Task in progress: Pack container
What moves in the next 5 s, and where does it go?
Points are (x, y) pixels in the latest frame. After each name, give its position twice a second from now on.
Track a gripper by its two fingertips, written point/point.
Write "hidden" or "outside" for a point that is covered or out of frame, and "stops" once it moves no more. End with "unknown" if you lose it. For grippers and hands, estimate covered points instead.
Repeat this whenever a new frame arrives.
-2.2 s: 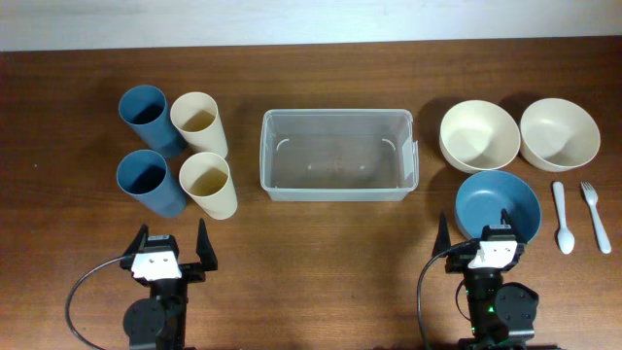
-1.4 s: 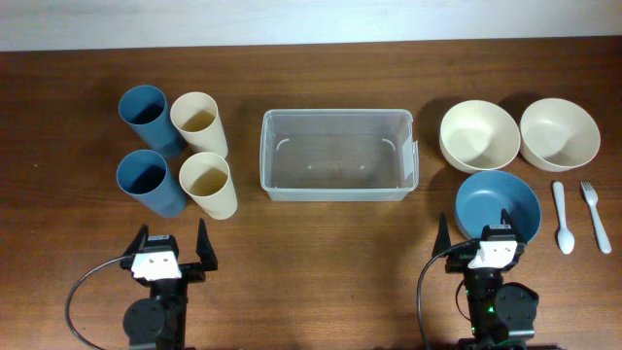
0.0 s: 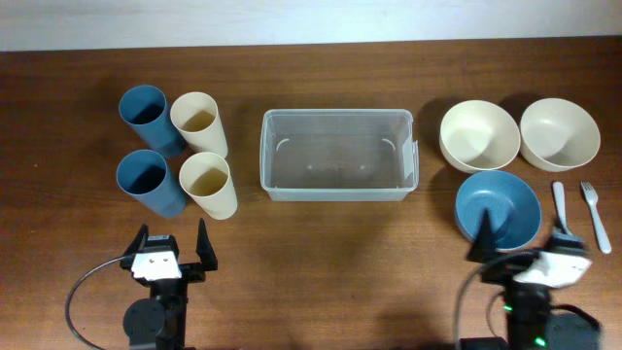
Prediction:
blue bowl: (498, 210) (498, 210) (498, 210) (498, 210) (498, 210) (498, 210) (495, 211) (484, 217) (479, 113) (380, 124) (361, 138)
robot's right gripper: (491, 209)/(554, 218) (548, 203)/(616, 229) (584, 244)/(607, 306) (574, 223)/(598, 277) (532, 216)/(562, 259) (504, 225)/(531, 261) (510, 247)/(510, 247) (516, 249)/(516, 249) (508, 146)/(508, 146) (399, 154)/(399, 154) (395, 157)/(395, 157)

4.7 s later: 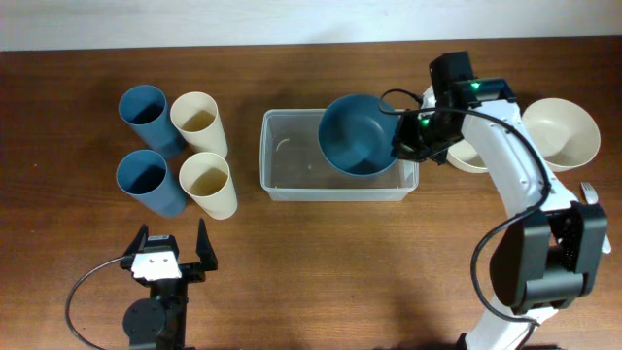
blue bowl: (362, 134) (361, 140) (361, 147) (361, 152) stops
cream bowl: (479, 136) (479, 136) (479, 136) (479, 136) (479, 136) (479, 136) (470, 139) (461, 141) (458, 135) stops
robot's right gripper: (393, 153)/(393, 153) (394, 155)/(396, 156) (386, 150)/(397, 156) (495, 125)/(539, 159) (489, 146)/(522, 181) (478, 157)/(505, 188) (489, 163)/(495, 170) (488, 165)/(488, 165) (526, 92)/(529, 95) (483, 149)/(496, 164) (472, 149)/(489, 169)

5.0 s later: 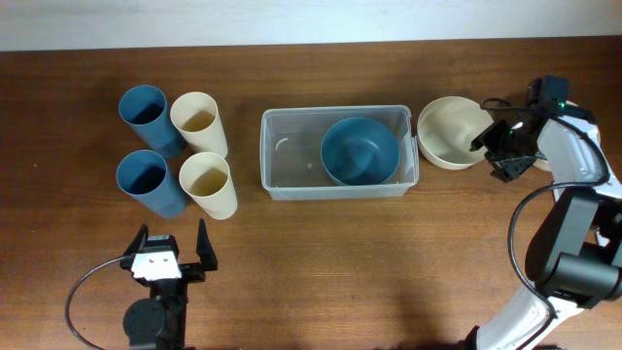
cream bowl: (457, 133) (457, 133) (459, 132) (400, 96) (366, 107) (359, 141) (358, 149) stops
cream bowl: (559, 134) (559, 134) (559, 134) (559, 134) (559, 134) (559, 134) (559, 134) (559, 134) (559, 134) (554, 138) (541, 126)
robot's right gripper: (472, 149)/(489, 169) (470, 160)/(476, 167) (478, 158)/(478, 158) (467, 87)/(467, 87) (393, 131)/(393, 131) (386, 146)/(392, 148) (386, 113)/(411, 123) (551, 114)/(586, 155) (550, 152)/(567, 194) (544, 158)/(554, 190) (543, 168)/(543, 168)

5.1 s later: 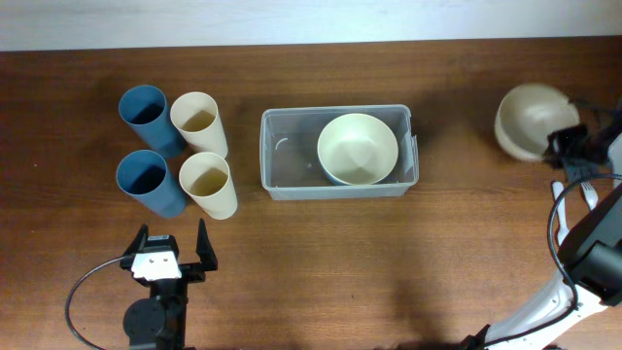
cream bowl: (537, 122) (455, 64) (367, 116) (363, 131) (361, 142) (360, 148) stops
robot's left gripper: (146, 226)/(200, 220) (146, 226)/(200, 220) (146, 226)/(200, 220) (146, 226)/(200, 220) (146, 226)/(200, 220) (146, 226)/(200, 220) (146, 226)/(200, 220) (133, 209)/(193, 206) (126, 111)/(198, 135) (218, 138)/(263, 157) (195, 172)/(246, 171)
robot's right gripper: (545, 156)/(545, 156) (452, 96)/(452, 96) (399, 141)/(400, 141) (392, 143)/(397, 146) (388, 118)/(416, 131) (584, 97)/outside (578, 146)/(613, 185) stops

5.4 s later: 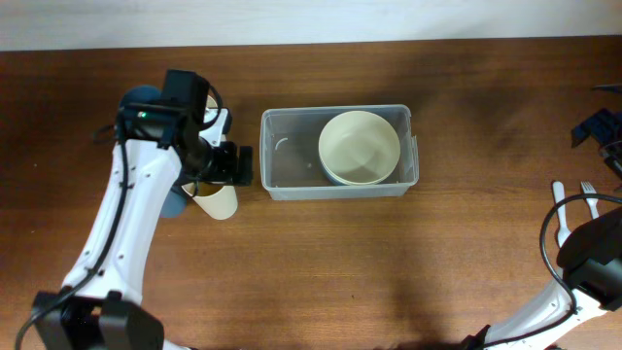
cream cup: (209, 186) (208, 188) (207, 189) (207, 189) (204, 192) (215, 154) (240, 111) (264, 126) (280, 148) (296, 163) (305, 166)
robot's left gripper: (201, 178)/(251, 177) (196, 193)/(246, 192) (199, 184)/(247, 184) (206, 187)/(243, 187) (226, 189)/(226, 189) (236, 167)/(237, 167) (259, 108)/(260, 108) (290, 126)/(291, 126) (302, 148)/(303, 148) stops

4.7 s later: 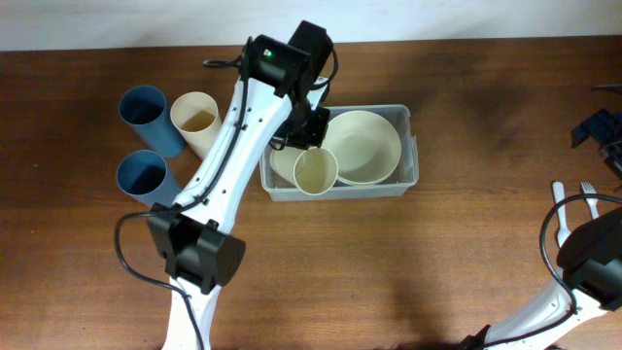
robot's left gripper: (303, 145)/(306, 145) (301, 144)/(303, 145) (278, 111)/(293, 113) (314, 128)/(330, 137) (296, 148)/(310, 157) (296, 148)/(310, 158) (299, 150)/(312, 160) (287, 149)/(294, 154) (290, 141)/(291, 141) (274, 157)/(276, 158) (274, 142)/(291, 149)

